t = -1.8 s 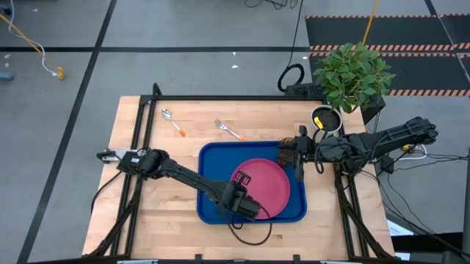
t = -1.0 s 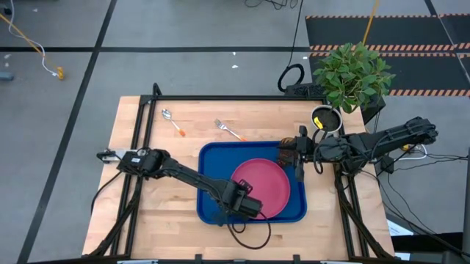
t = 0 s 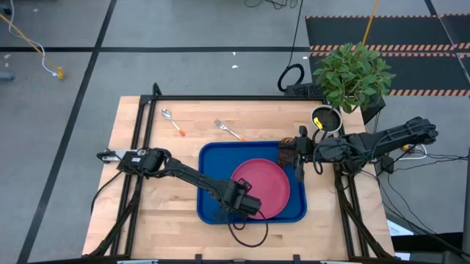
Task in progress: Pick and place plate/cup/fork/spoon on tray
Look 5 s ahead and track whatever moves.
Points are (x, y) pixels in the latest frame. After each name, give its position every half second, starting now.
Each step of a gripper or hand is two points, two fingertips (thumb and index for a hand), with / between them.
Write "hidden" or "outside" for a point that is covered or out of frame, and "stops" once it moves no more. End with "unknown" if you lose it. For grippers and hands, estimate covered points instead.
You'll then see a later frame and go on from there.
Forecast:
robot's left gripper: (235, 200)/(232, 205) (231, 200)/(227, 205) (235, 195)/(232, 200) (233, 186)/(230, 191) (249, 163)/(248, 169) (267, 162)/(267, 167) (250, 161)/(250, 162) (228, 137)/(229, 138) (196, 115)/(196, 115) (193, 115)/(194, 116) (191, 113)/(192, 114)
robot's right gripper: (276, 157)/(277, 149) (276, 157)/(278, 149) (276, 157)/(278, 149) (276, 157)/(278, 149) (276, 157)/(278, 149) (283, 156)/(284, 147) (280, 159)/(280, 150) (266, 132)/(270, 121) (234, 114)/(238, 105) (229, 119)/(232, 111) (231, 129)/(234, 122)

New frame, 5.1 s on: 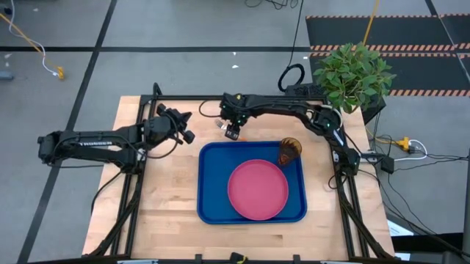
robot's left gripper: (191, 112)/(192, 113) (190, 113)/(191, 114) (191, 114)/(192, 115) (209, 110)/(212, 117) (225, 117)/(224, 122) (227, 121)/(224, 128) (229, 127)/(226, 132) (231, 128)/(228, 133) (230, 129)/(227, 134) (228, 131)/(227, 132) (226, 126)/(226, 126)
robot's right gripper: (230, 130)/(233, 123) (228, 134)/(231, 127) (226, 127)/(229, 120) (233, 113)/(236, 104) (249, 109)/(252, 101) (258, 117)/(261, 108) (261, 121)/(264, 112) stops

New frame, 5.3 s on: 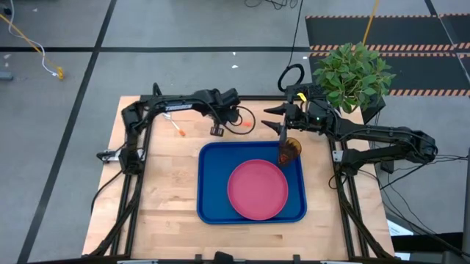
orange-handled fork: (233, 119) (228, 136) (221, 156) (214, 175) (211, 183) stops
robot's left gripper: (225, 120)/(225, 120) (219, 132)/(218, 133) (214, 164)/(213, 164) (211, 173)/(210, 173) (209, 173)/(209, 173) (210, 177)/(209, 177) (210, 179)/(209, 179) (211, 180)/(208, 180) (213, 172)/(210, 173) (215, 156)/(213, 160) (190, 136)/(191, 140)

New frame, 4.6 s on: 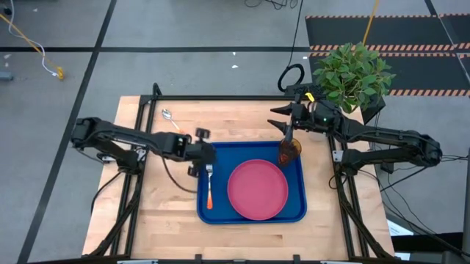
robot's left gripper: (212, 151)/(211, 155) (184, 134)/(185, 138) (170, 118)/(172, 121) (179, 123)/(179, 127) (169, 124)/(167, 127) (171, 120)/(168, 123) (172, 117)/(169, 119) stops
robot's right gripper: (268, 119)/(270, 110) (270, 125)/(272, 115) (271, 128)/(272, 117) stops

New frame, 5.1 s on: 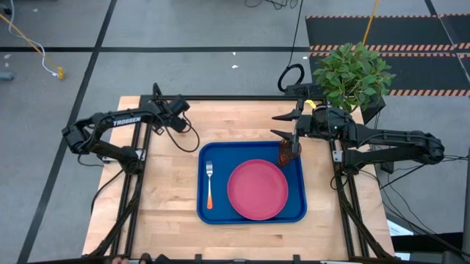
human hand: (143, 262)/(126, 259) (148, 260)/(131, 257) (150, 257)/(134, 254) (151, 254)/(136, 250) (151, 254)/(136, 250) (151, 253)/(135, 250) (150, 251)/(134, 249) (150, 251)/(135, 248) (151, 251)/(136, 248) (152, 251)/(137, 248) outside

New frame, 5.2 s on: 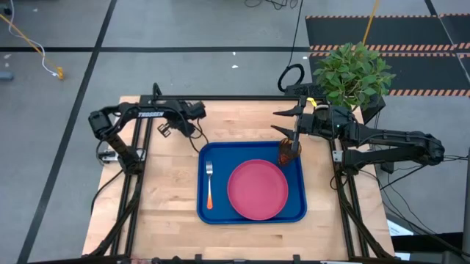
orange-handled spoon: hidden hidden (220, 157) (220, 167) (218, 180) (220, 187) (223, 188) stops
robot's left gripper: (176, 120)/(176, 120) (195, 123)/(195, 123) (218, 152)/(218, 152) (218, 165)/(218, 165) (219, 177)/(219, 177) (219, 185)/(219, 185) (222, 186)/(222, 186) (222, 186)/(222, 187) (222, 186)/(220, 188) (222, 183)/(220, 185) (222, 181)/(221, 183)

